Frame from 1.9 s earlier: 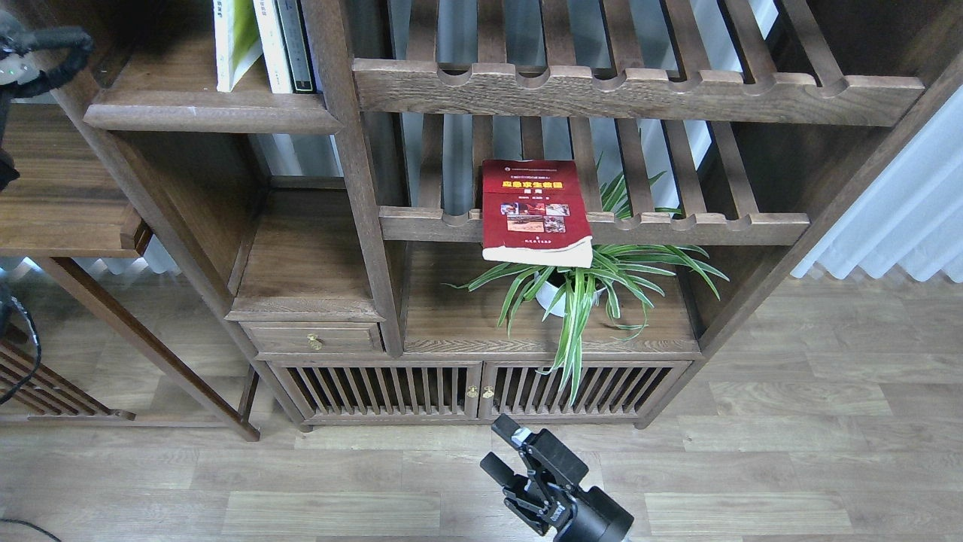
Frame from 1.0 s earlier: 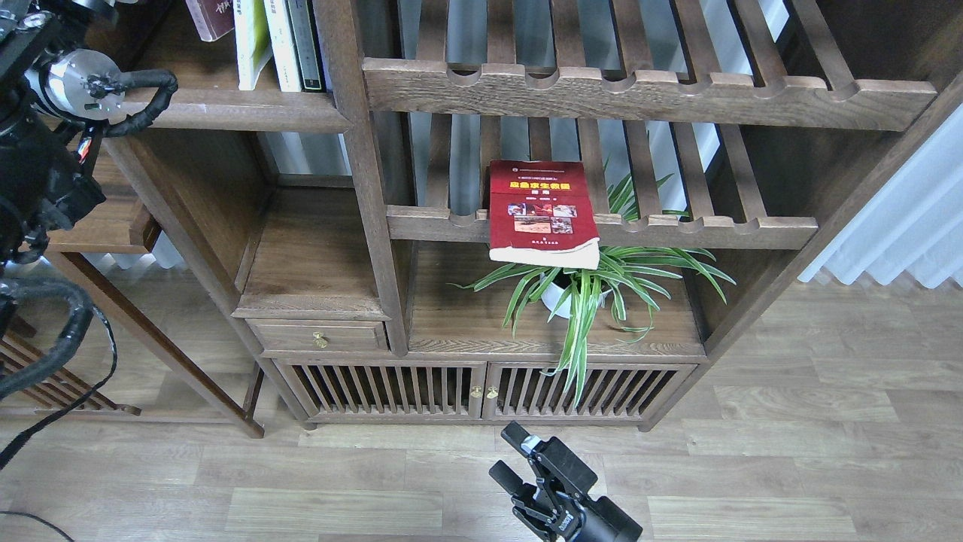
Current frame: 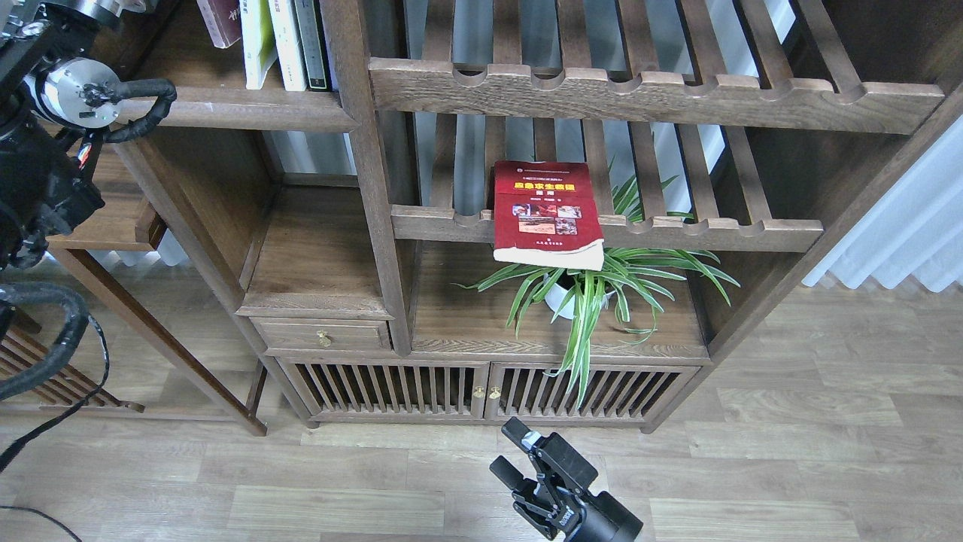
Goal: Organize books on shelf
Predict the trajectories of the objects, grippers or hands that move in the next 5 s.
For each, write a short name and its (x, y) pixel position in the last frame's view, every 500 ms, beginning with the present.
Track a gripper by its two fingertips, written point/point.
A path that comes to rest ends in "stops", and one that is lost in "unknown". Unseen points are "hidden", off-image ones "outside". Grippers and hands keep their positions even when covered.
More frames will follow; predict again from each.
red book: (536, 212) (536, 212) (536, 212) (536, 212) (536, 212) (536, 212) (536, 212) (536, 212) (536, 212) (536, 212) (497, 217)
maroon book: (220, 3) (202, 28) (192, 29) (185, 30) stops
green and white book: (257, 36) (253, 36) (244, 36) (238, 36) stops
robot's left gripper: outside outside outside outside outside/(210, 13) (186, 213)/(263, 253) (87, 258)/(177, 283) (71, 307)/(161, 326) (60, 319)/(150, 337) (59, 322)/(150, 339) (53, 341)/(143, 357)
robot's right gripper: (519, 420)/(472, 464) (519, 419)/(472, 464) (520, 420)/(472, 464) (525, 417)/(477, 459) (521, 407)/(473, 448) (503, 377)/(453, 418) (488, 320)/(438, 360) (526, 260)/(476, 291) (534, 238)/(494, 256) (522, 235)/(518, 237) (510, 230)/(507, 231)

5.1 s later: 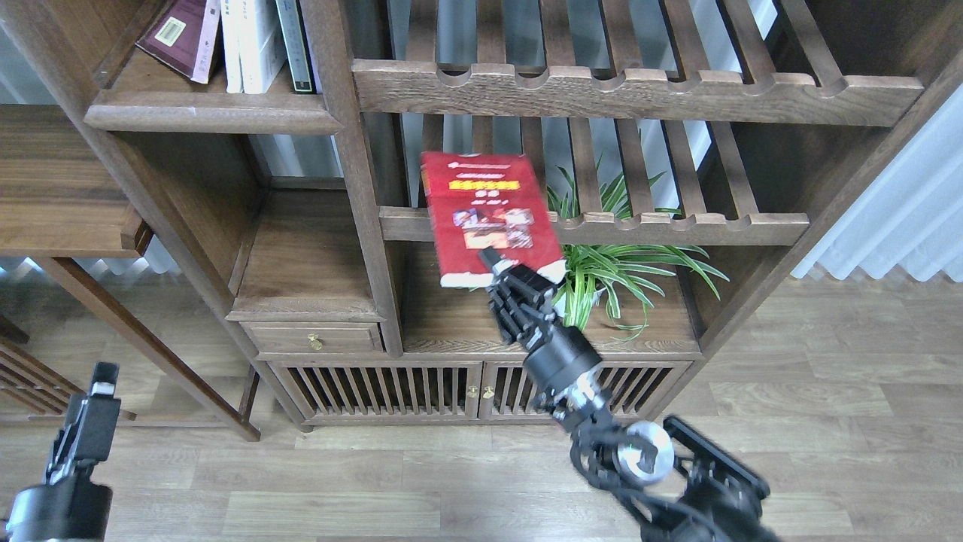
red book: (491, 218) (439, 329) (380, 429) (363, 456) (376, 448) (406, 395) (424, 376) (429, 378) (430, 380) (430, 383) (422, 393)
robot's left gripper: (56, 357)/(145, 373) (25, 433)/(117, 439) (56, 421)/(143, 430) (159, 391)/(231, 414) (255, 391)/(316, 425) (132, 362)/(201, 385) (167, 377)/(231, 400) (228, 339)/(288, 365) (275, 343)/(324, 385) (279, 327)/(332, 364) (326, 353)/(379, 386)
robot's right gripper: (490, 245)/(487, 246) (434, 372)/(430, 376) (390, 465)/(386, 471) (378, 496)/(374, 502) (388, 491)/(384, 497) (419, 415)/(414, 421) (432, 410)/(428, 415) (434, 410)/(429, 416) (437, 411)/(432, 417) (436, 414)/(430, 420) (431, 420)/(425, 427)

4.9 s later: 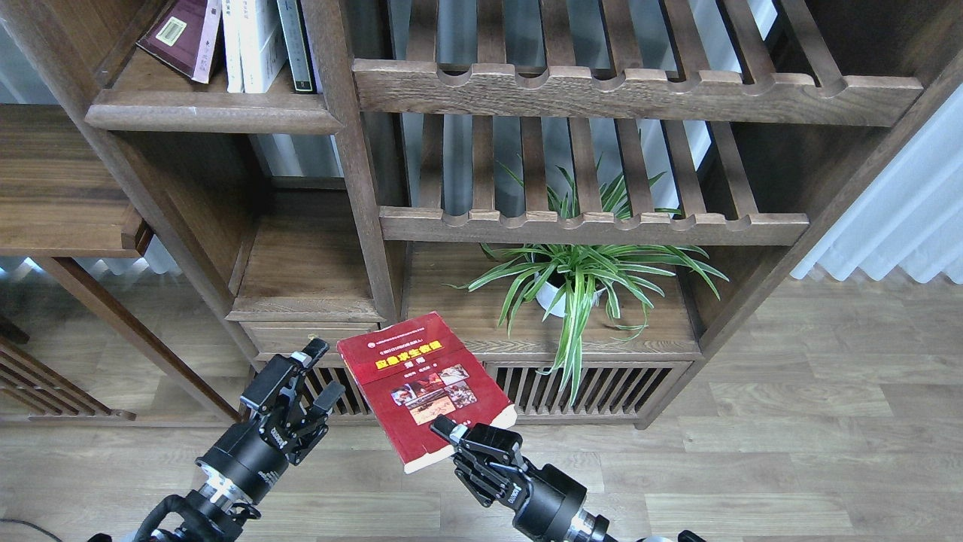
red book: (424, 390) (409, 410) (409, 423) (406, 426) (343, 418) (202, 354) (109, 211) (34, 95) (24, 19) (49, 1) (78, 0)
robot's left gripper: (320, 349)/(373, 381) (350, 363)/(402, 398) (381, 380)/(413, 403) (408, 404)/(411, 407) (329, 431)/(331, 434) (206, 414)/(209, 416) (90, 182)/(94, 185) outside outside outside outside
robot's right gripper: (432, 421)/(426, 427) (419, 439)/(413, 447) (408, 462)/(402, 470) (407, 466)/(397, 481) (465, 396)/(422, 447) (475, 398)/(433, 447) (478, 398)/(437, 447) (482, 395)/(440, 443) (490, 380)/(447, 425) stops

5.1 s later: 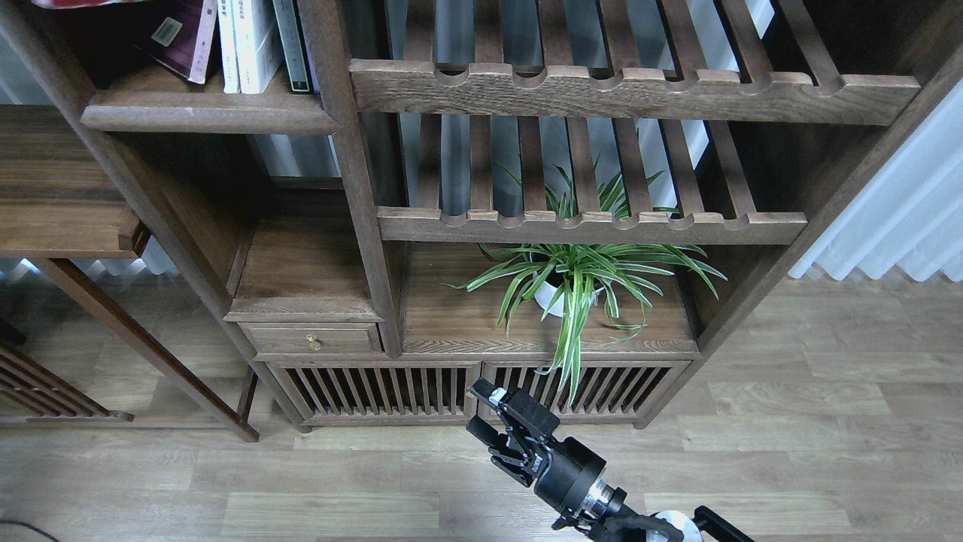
red book: (83, 0) hidden hidden hidden (215, 0) (226, 15) (214, 21) (211, 26) (164, 23) (154, 19) (150, 18)
robot's left gripper: outside outside outside outside outside outside outside outside outside outside (122, 123)/(199, 179)
robot's right gripper: (490, 380)/(446, 425) (489, 381)/(446, 426) (488, 382)/(445, 428) (486, 380)/(442, 426) (488, 376)/(444, 421) (488, 374)/(444, 419) (487, 372)/(443, 417) (486, 372)/(443, 418) (487, 374)/(443, 420) (492, 369)/(447, 413) (521, 321)/(471, 357)

